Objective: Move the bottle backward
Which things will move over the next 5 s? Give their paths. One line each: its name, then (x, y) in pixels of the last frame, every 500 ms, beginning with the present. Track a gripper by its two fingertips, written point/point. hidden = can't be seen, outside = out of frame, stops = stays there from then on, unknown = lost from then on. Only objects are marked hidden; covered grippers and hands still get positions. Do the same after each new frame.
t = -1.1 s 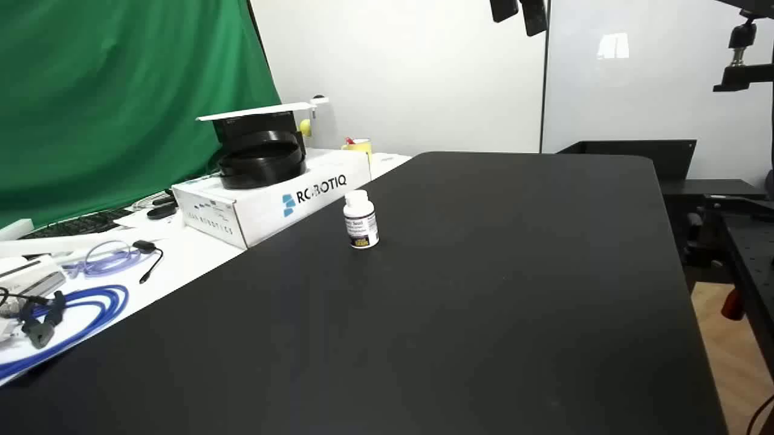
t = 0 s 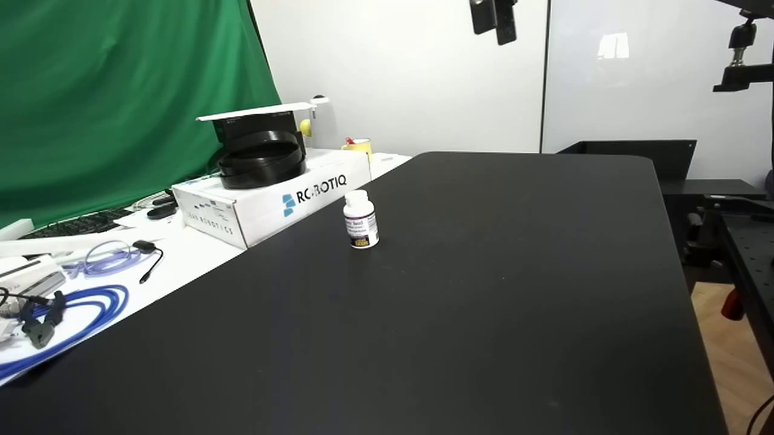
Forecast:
white pill bottle: (360, 220) (360, 220) (360, 220) (360, 220) (360, 220) (360, 220) (360, 220) (360, 220) (360, 220) (365, 212) (382, 178)
gripper: (505, 43)/(486, 33) (409, 73)/(391, 74) (377, 83)/(357, 86) (373, 92)/(353, 97) (359, 124)/(343, 136) (355, 153)/(339, 168) (353, 168)/(338, 184) (363, 181)/(348, 197) (361, 194)/(350, 208) (360, 197)/(352, 206) (374, 154)/(365, 161)

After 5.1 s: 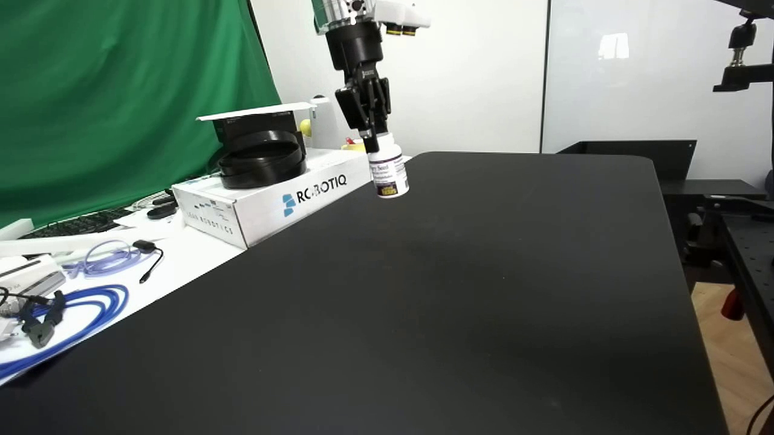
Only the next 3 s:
white pill bottle: (387, 167) (442, 174) (477, 194) (502, 221) (516, 237) stops
gripper: (383, 145)/(373, 152) (435, 139)/(428, 146) (481, 172)/(476, 181) (502, 197)/(499, 208) (509, 208)/(507, 220) (515, 209)/(513, 226) (500, 131)/(494, 146)

